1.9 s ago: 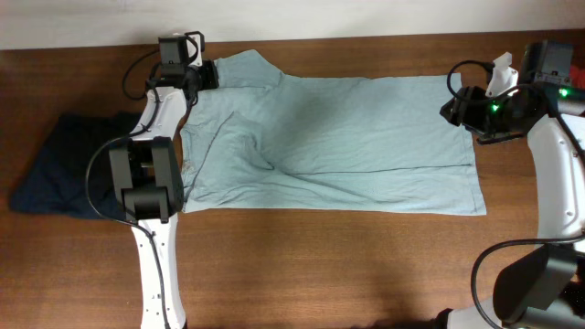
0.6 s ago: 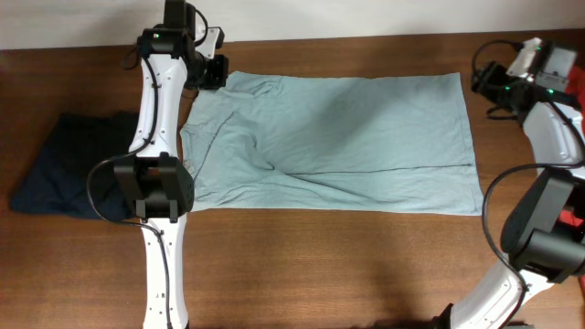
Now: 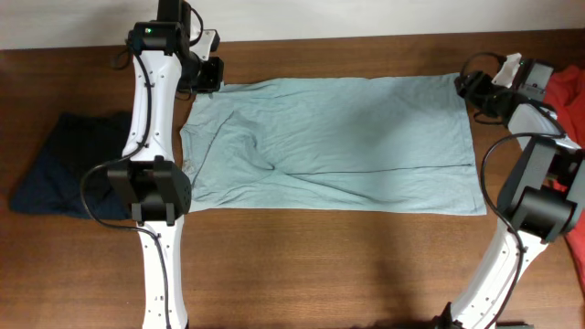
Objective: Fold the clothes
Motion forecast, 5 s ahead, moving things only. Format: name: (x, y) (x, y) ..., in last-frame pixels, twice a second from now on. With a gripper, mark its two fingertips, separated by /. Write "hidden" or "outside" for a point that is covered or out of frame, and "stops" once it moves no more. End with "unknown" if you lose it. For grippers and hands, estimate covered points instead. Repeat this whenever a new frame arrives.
light blue t-shirt: (331, 144) (331, 144) (331, 144) (332, 147) (334, 150) (333, 159) (331, 163) (329, 166) stops
robot's left gripper: (219, 87)/(219, 87) (219, 87)/(219, 87) (219, 86)/(219, 86) (219, 86)/(219, 86) (209, 94)/(209, 94) (202, 109)/(202, 109) (197, 111)/(197, 111) (195, 139)/(195, 139) (196, 167)/(196, 167) (191, 180)/(196, 180) (169, 161)/(197, 163)
robot's right gripper: (455, 80)/(471, 92) (448, 74)/(464, 84) (443, 73)/(457, 81) (447, 76)/(450, 79) (466, 78)/(469, 81) (465, 101)/(467, 104) (467, 128)/(470, 131) (466, 141)/(469, 144) (472, 158)/(475, 160) (475, 162)/(479, 163) (472, 160)/(483, 165)

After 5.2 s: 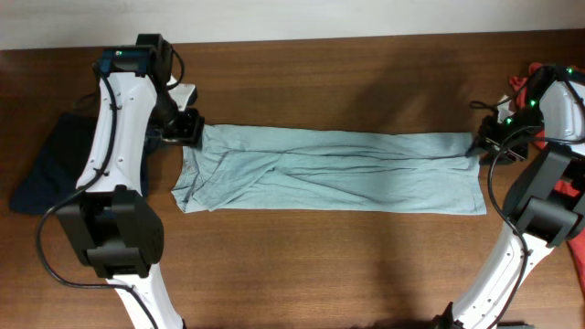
robot's left gripper: (172, 147)/(202, 148) (222, 125)/(248, 134) (279, 129)/(297, 149) (285, 145)/(295, 161) (288, 161)/(289, 163) (278, 174)/(278, 174) (272, 177)/(273, 179) (273, 172)/(276, 175) stops
robot's right gripper: (465, 154)/(478, 161) (446, 142)/(459, 151) (436, 139)/(450, 150) (436, 139)/(450, 149) (436, 139)/(450, 149) (436, 138)/(450, 149) (449, 153)/(467, 164) (455, 159)/(474, 170) (458, 164)/(462, 167) (461, 166)/(484, 175) (457, 162)/(475, 170)

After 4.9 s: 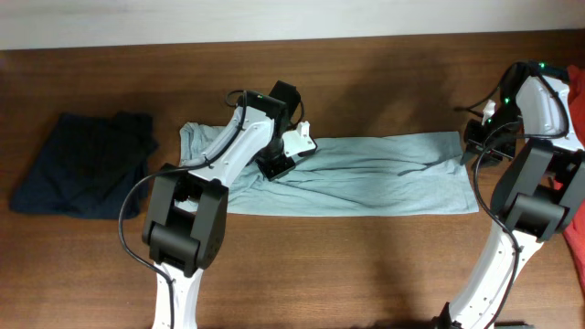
robot's left gripper: (274, 171)/(276, 174) (274, 170)/(276, 174) (273, 172)/(276, 175) (273, 172)/(275, 176) (250, 122)/(266, 132) (219, 146)/(234, 149) (219, 147)/(234, 150) (204, 147)/(220, 150) (182, 95)/(208, 99) (121, 59)/(164, 65) (142, 104)/(183, 109)
robot's right gripper: (461, 164)/(470, 168) (450, 156)/(477, 170) (461, 179)/(464, 181) (474, 173)/(482, 177) (460, 151)/(465, 155) (458, 154)/(463, 157) (454, 162)/(458, 164) (468, 162)/(478, 169) (479, 126)/(497, 140) (501, 128)/(528, 147) (478, 169)/(504, 187)

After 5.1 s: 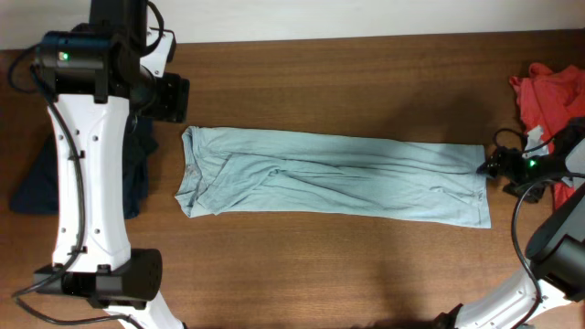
light blue t-shirt: (328, 175) (328, 175) (328, 175) (328, 175) (328, 175) (347, 174) (336, 173) (313, 173) (311, 173) stops
robot's left gripper: (143, 107)/(184, 112) (145, 106)/(186, 111) (145, 106)/(186, 111) (145, 106)/(186, 111) (145, 106)/(186, 111) (145, 106)/(186, 111) (144, 101)/(185, 106) (144, 100)/(185, 105) (144, 100)/(185, 105) (143, 95)/(187, 100) (143, 95)/(187, 99)
robot's right gripper: (478, 171)/(504, 189) (468, 176)/(488, 191) (472, 181)/(486, 192) (470, 185)/(481, 195) (473, 193)/(474, 194) (513, 161)/(513, 161) (437, 147)/(437, 147) (338, 148)/(339, 148) (313, 159)/(328, 157) (366, 161)/(367, 161) (316, 193)/(316, 193)

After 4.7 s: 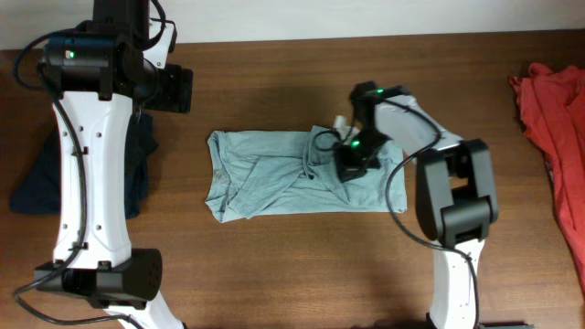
robot's left gripper: (143, 95)/(187, 100) (142, 93)/(188, 98) (226, 103)/(260, 114) (289, 171)/(312, 182) (295, 192)/(304, 195) (292, 198)/(301, 201) (293, 193)/(308, 198) (301, 198)/(301, 198) (298, 202)/(298, 202) (292, 211)/(292, 211) (283, 207)/(293, 209)
robot's right gripper: (336, 181)/(336, 181) (314, 182)/(314, 182) (380, 148)/(393, 151) (377, 142)/(394, 146) (379, 137)/(396, 141) (379, 145)/(395, 148) (378, 145)/(395, 148) (379, 149)/(395, 152) (386, 151)/(386, 151) (385, 153)/(385, 153) (388, 160)/(399, 163)

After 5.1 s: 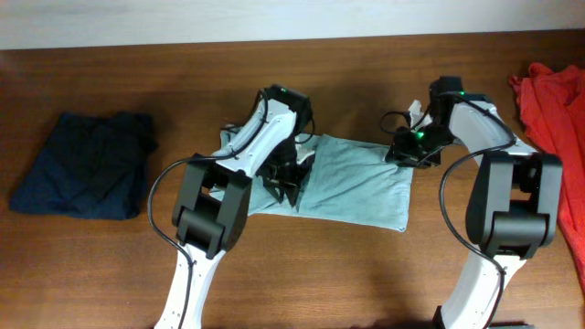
robot's left gripper: (283, 201)/(294, 204) (303, 145)/(316, 151) (315, 147)/(320, 150) (313, 149)/(323, 155) (325, 153)/(325, 153) (316, 149)/(324, 153) (326, 157)/(327, 157) (311, 140)/(311, 140) (293, 143)/(301, 146) (247, 108)/(263, 112) (171, 105)/(193, 105)
robot's right gripper: (385, 160)/(397, 163) (385, 167)/(400, 172) (398, 174)/(417, 179) (396, 170)/(418, 175) (396, 168)/(417, 173) (390, 163)/(412, 169) (384, 174)/(405, 181) (398, 179)/(400, 180) (394, 180)/(411, 186) (391, 171)/(411, 179) (413, 158)/(431, 168)

